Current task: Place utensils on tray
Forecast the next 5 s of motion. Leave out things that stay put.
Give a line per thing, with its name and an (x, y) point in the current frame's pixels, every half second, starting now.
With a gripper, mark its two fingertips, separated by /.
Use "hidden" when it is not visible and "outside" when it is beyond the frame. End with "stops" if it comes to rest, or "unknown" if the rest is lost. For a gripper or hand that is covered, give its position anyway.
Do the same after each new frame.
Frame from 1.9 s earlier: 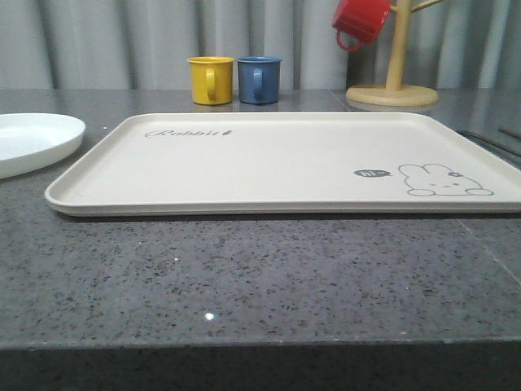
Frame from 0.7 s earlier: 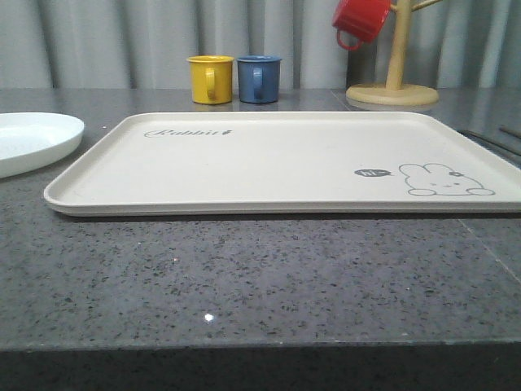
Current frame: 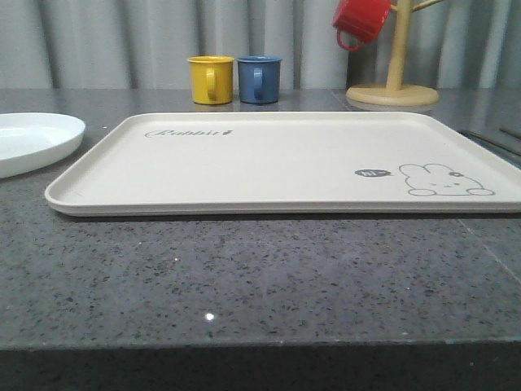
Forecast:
white round plate: (7, 145) (7, 145) (7, 145) (7, 145) (7, 145) (5, 144) (0, 140) (81, 45) (169, 115) (185, 140) (185, 146)
robot's left gripper: outside outside outside outside outside/(4, 110) outside/(19, 166) (6, 148)/(8, 149) (133, 11)/(134, 11) (236, 104)/(237, 105) (237, 155)/(247, 161) (242, 67)/(262, 74)

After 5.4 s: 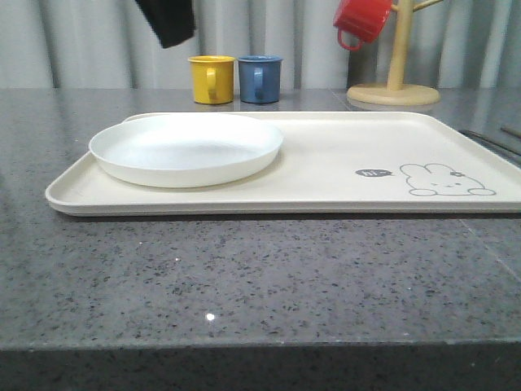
metal fork: (501, 148) (501, 148) (501, 148) (501, 148) (501, 148) (501, 148) (501, 148) (501, 148) (502, 149) (504, 150) (506, 101)
robot's left gripper: (177, 28)/(177, 28) outside outside outside outside stops
robot's right gripper: outside outside outside outside outside outside outside outside (508, 152)/outside (508, 156)/outside outside

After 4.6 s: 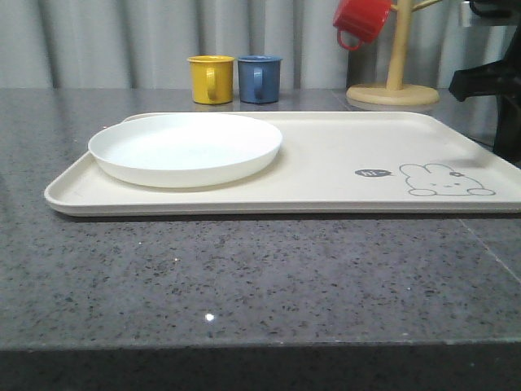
metal fork: (505, 151) (503, 91) (395, 93) (349, 132) (322, 157) stops
pair of metal chopsticks: hidden (514, 134) (514, 134) (514, 134) (514, 134) (514, 134) (514, 134) (515, 134) (516, 133) (517, 132) (516, 104)
robot's right gripper: (514, 155)/(519, 155) outside (384, 86)/(390, 86) (320, 131)/(326, 132) (316, 143)/(323, 144) (309, 117)/(340, 122) (463, 61)/(501, 61) outside outside outside outside

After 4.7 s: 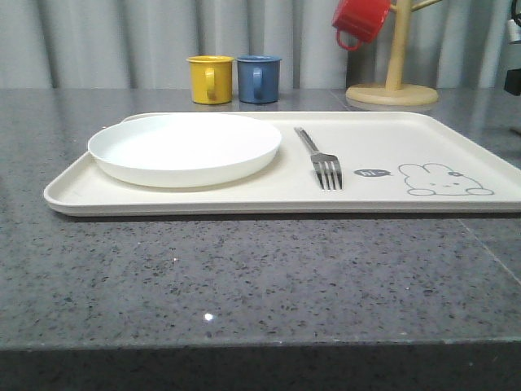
pair of metal chopsticks: (518, 132) (515, 86) (459, 112) (389, 157) stops
robot's right gripper: outside outside (428, 102)/(443, 103) (380, 149)/(394, 150) (370, 146)/(404, 149) outside outside outside outside outside outside

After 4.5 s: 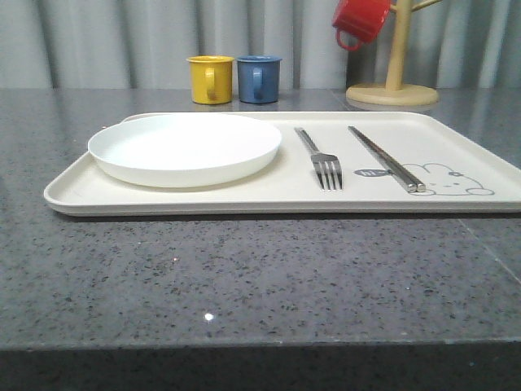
metal spoon: hidden hidden (465, 140) (463, 150) (462, 159) stops
robot's right gripper: outside outside (457, 110)/(464, 111) (449, 144)/(456, 145) (445, 147)/(459, 149) (440, 127)/(465, 130) outside outside outside outside outside

